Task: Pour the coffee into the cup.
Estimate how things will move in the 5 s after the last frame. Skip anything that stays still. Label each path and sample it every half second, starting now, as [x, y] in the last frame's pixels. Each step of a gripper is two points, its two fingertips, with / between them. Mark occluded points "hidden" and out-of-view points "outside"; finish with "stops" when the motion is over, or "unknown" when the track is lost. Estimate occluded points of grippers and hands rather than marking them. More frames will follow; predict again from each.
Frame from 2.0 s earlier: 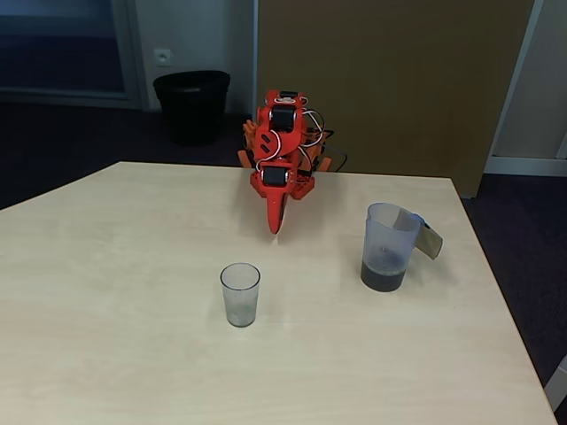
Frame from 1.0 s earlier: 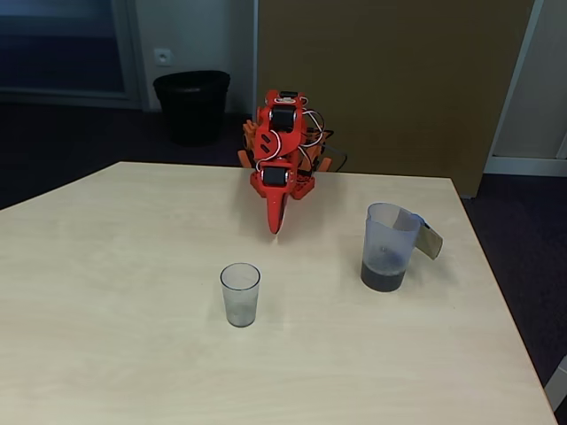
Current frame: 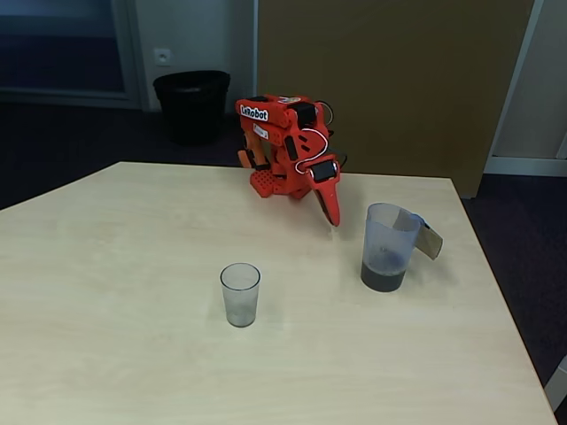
translucent pitcher with cardboard tab: [393, 244] [393, 244] [393, 244] [393, 244] [393, 244] [393, 244] [393, 245] [392, 246] [390, 251] [381, 260] [379, 263]
gripper: [332, 227]/[334, 228] [343, 222]/[346, 223] [367, 217]/[366, 218] [386, 214]/[380, 218] [395, 212]/[394, 213] [410, 208]/[399, 218] [416, 209]/[403, 221] [427, 211]/[415, 224] [433, 226]/[421, 237] [428, 242]/[415, 252] [429, 251]/[416, 259]

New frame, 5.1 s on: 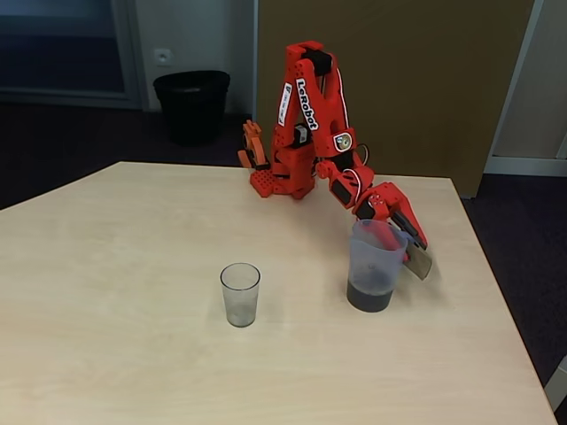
translucent pitcher with cardboard tab: [379, 264] [378, 269] [376, 274] [375, 279] [379, 283] [373, 279] [366, 274] [348, 271] [335, 268] [327, 265] [318, 262]
gripper: [429, 251]/[417, 259] [428, 260]/[416, 266] [426, 266]/[416, 270] [425, 270]/[417, 273] [424, 269]/[423, 270] [416, 271]/[415, 271] [413, 255]/[412, 256] [401, 249]/[400, 250] [376, 249]/[374, 250] [367, 240]/[366, 240] [361, 230]/[360, 231]

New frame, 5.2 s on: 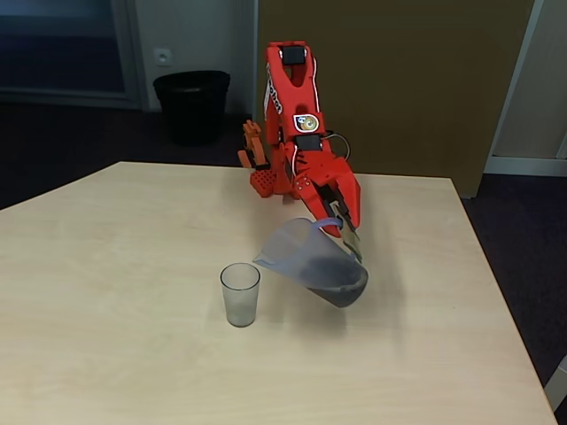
translucent pitcher with cardboard tab: [315, 260] [302, 263] [304, 265] [306, 264] [307, 263] [309, 261] [311, 259] [311, 254] [315, 250] [314, 247] [312, 245]
gripper: [355, 229]/[354, 229] [340, 233]/[339, 233] [340, 228]/[339, 228] [341, 225]/[340, 226] [343, 223]/[342, 224] [343, 222]/[342, 223] [341, 217]/[340, 218] [335, 212]/[334, 213] [335, 206]/[334, 207] [328, 202]/[328, 203] [323, 200]/[323, 201]

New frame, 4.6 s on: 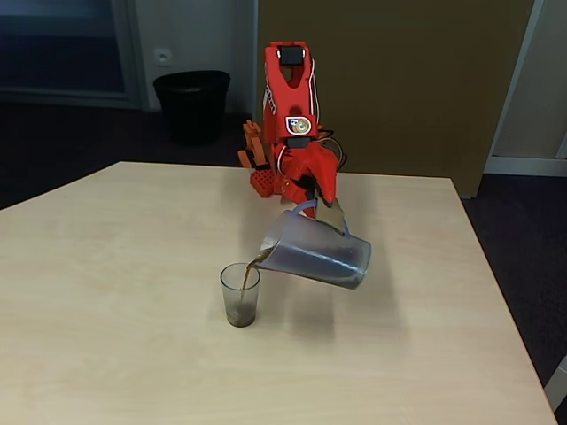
translucent pitcher with cardboard tab: [314, 246] [312, 244] [311, 243] [312, 242] [314, 240] [315, 240] [315, 240] [313, 241] [301, 251] [302, 263] [331, 270]
gripper: [329, 202]/[328, 203] [324, 198]/[324, 199] [324, 197]/[324, 198] [324, 197]/[323, 198] [324, 197]/[323, 198] [324, 193]/[323, 194] [323, 192]/[323, 193] [324, 192]/[323, 193] [328, 208]/[327, 208] [338, 238]/[337, 239] [385, 253]/[384, 253]

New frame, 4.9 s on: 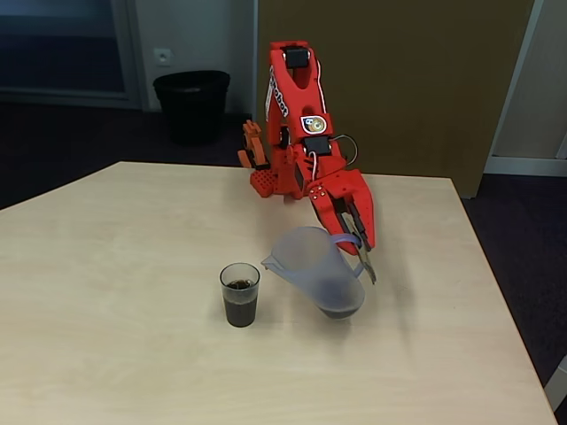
translucent pitcher with cardboard tab: [321, 268] [373, 279] [414, 289] [428, 293] [433, 295] [430, 298] [428, 301] stops
gripper: [371, 248]/[370, 248] [428, 273]/[427, 274] [456, 274]/[456, 274] [471, 278]/[471, 278] [478, 271]/[477, 271] [473, 279]/[472, 280] [469, 286]/[468, 286] [472, 284]/[467, 287] [463, 288]/[455, 293] [459, 281]/[451, 285] [454, 278]/[448, 282]

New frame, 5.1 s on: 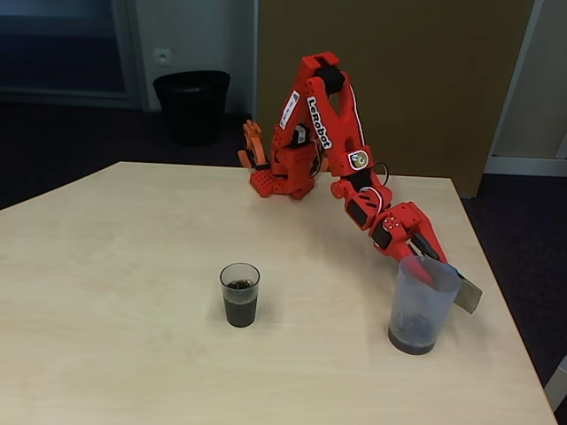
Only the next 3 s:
gripper: [453, 276]/[446, 280] [442, 260]/[435, 264] [414, 238]/[410, 240] [376, 221]/[376, 221] [294, 249]/[294, 249] [280, 242]/[280, 242] [277, 235]/[277, 235]

